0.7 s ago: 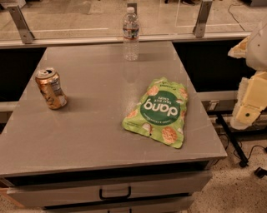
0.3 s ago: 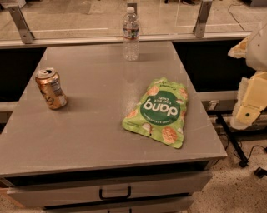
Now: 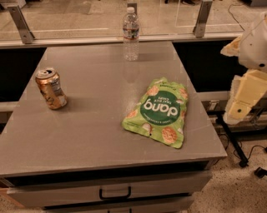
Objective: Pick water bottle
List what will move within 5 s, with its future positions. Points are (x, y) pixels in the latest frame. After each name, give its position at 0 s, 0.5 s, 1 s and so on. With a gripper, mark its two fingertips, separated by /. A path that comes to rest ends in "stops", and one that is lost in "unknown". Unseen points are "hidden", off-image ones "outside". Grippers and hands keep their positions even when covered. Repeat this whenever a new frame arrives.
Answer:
clear plastic water bottle: (131, 35) (131, 35) (131, 35) (131, 35) (131, 35) (131, 35) (131, 35) (131, 35) (131, 35) (129, 32) (123, 24)
robot gripper: (229, 121)/(222, 52) (206, 100)/(203, 38) (191, 85)/(193, 28) (178, 73)/(188, 20) (165, 61)/(183, 12) (150, 50)/(172, 9) (135, 42)/(158, 7) (122, 41)/(142, 14) (120, 38)/(134, 20) (120, 34)/(129, 21) (114, 26)/(125, 13)

